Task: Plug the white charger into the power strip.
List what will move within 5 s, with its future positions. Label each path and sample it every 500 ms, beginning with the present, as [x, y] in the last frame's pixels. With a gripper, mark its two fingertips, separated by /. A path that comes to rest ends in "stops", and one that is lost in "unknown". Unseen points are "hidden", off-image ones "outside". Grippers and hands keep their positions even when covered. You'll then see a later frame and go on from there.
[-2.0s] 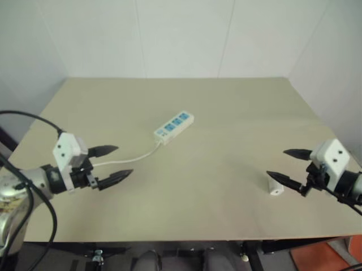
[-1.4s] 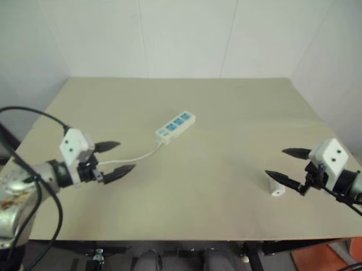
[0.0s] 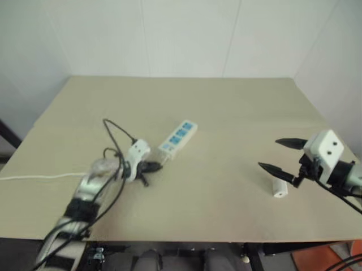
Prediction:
white power strip with blue sockets: [178, 139] [192, 181] [192, 181] [192, 181] [190, 180] [190, 181] [193, 186] [199, 193] stops
left gripper: [161, 164]/[163, 167] [150, 183]/[153, 196] [157, 161]/[161, 185] [177, 171]/[182, 194] [175, 172]/[180, 195] [174, 174]/[180, 197] [174, 176]/[180, 198] [180, 180]/[183, 204] stops
right gripper: [275, 141]/[258, 163] [271, 141]/[256, 163] [273, 142]/[256, 164] [271, 140]/[255, 163] [270, 140]/[253, 163] [270, 136]/[253, 159] [270, 130]/[254, 154] [271, 151]/[282, 177] [274, 174]/[299, 187] [269, 181]/[294, 191] [270, 189]/[289, 195]

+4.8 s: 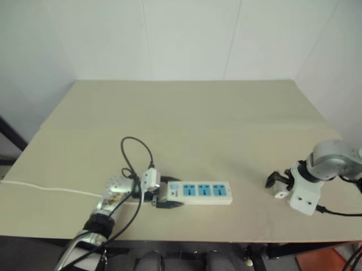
white charger: [280, 187] [283, 189] [251, 166] [219, 144] [203, 154] [196, 166] [190, 178] [191, 181] stops
right gripper: [266, 187]/[290, 195] [275, 192]/[287, 195] [244, 163]/[249, 169] [213, 133]/[210, 144] [198, 143]/[193, 154] [192, 157]/[187, 167] [186, 170]/[182, 180] [187, 173]/[184, 183] [188, 174]/[184, 185] [187, 174]/[183, 185] [190, 176]/[184, 198]

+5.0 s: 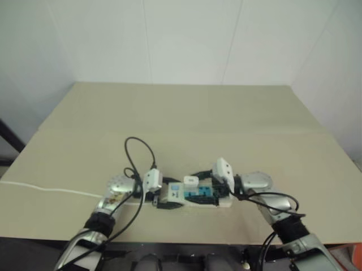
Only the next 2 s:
left gripper: [181, 181]/[184, 205] [175, 182]/[178, 209] [164, 177]/[161, 206] [141, 170]/[136, 199] [136, 168]/[133, 198]
right gripper: [190, 176]/[184, 198] [186, 176]/[183, 199] [224, 151]/[219, 178] [250, 153]/[247, 182] [254, 158]/[252, 188]

